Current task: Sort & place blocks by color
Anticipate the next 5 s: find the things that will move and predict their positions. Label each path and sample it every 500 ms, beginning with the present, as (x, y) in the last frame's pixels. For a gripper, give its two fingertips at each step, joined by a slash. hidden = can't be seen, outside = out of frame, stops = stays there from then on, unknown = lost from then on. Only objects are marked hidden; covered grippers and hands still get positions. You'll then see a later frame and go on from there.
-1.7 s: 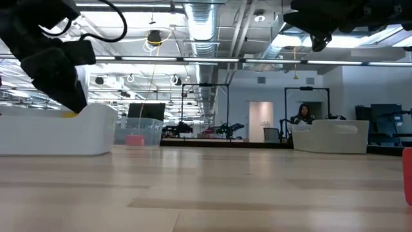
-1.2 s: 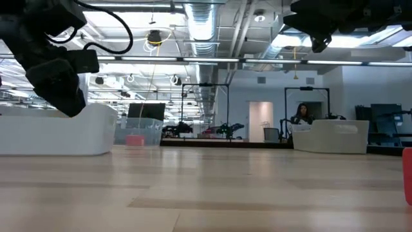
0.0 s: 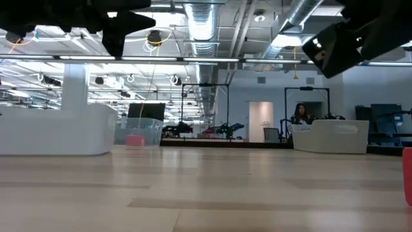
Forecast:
red block: (409, 177) (409, 177) (409, 177) (409, 177) (409, 177) (402, 174) (306, 131) (241, 93) (221, 77) (222, 72) (221, 72)
robot's left gripper: (155, 20)/(151, 3) (166, 29)/(162, 12) (166, 31)/(162, 14) (166, 31)/(163, 15) (166, 33)/(163, 16) (166, 33)/(163, 16) (166, 36)/(162, 19) (170, 58)/(172, 34) (201, 82)/(211, 52) (211, 79)/(224, 51) (214, 73)/(220, 60)
robot's right gripper: (362, 57)/(325, 75) outside/(357, 130) outside/(360, 191) outside/(383, 89) outside outside (337, 139)/(325, 140) (240, 105)/(242, 104) (231, 82)/(234, 80) (231, 81)/(235, 78) (230, 79)/(233, 76)

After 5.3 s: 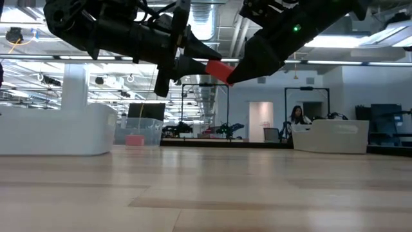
red block: (221, 72) (178, 80) (132, 94) (120, 116) (122, 136) (123, 140) stops
robot's left gripper: (215, 68)/(219, 60) (201, 82)/(206, 77) (128, 88)/(134, 88) (117, 108)/(123, 109) (123, 102)/(134, 103) (154, 45)/(160, 36) (161, 40)/(165, 29) (170, 33)/(175, 22) (170, 32)/(175, 20) (171, 31)/(176, 20) (173, 29)/(176, 15)
robot's right gripper: (230, 79)/(234, 76) (231, 75)/(238, 70) (242, 59)/(249, 54) (244, 60)/(249, 56) (258, 48)/(262, 45) (322, 58)/(319, 65) (388, 99)/(385, 106) outside outside outside (380, 90)/(381, 96)

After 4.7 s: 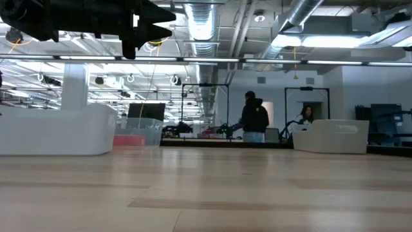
robot's left gripper: (172, 31)/(176, 18) (173, 29)/(176, 15) (173, 30)/(176, 15) (173, 32)/(176, 19) (173, 33)/(175, 19) outside (121, 7)/outside (108, 38)/(104, 26) (102, 44)/(100, 43) (102, 47)/(101, 47) (102, 47)/(101, 47)
robot's right gripper: outside (318, 59)/(322, 63) (323, 83)/(330, 84) (319, 112)/(329, 112) (288, 74)/(293, 80) (302, 19)/(298, 24) (312, 21)/(309, 25) (318, 52)/(316, 55) (320, 72)/(319, 75) (323, 78)/(321, 81) (323, 78)/(321, 81)

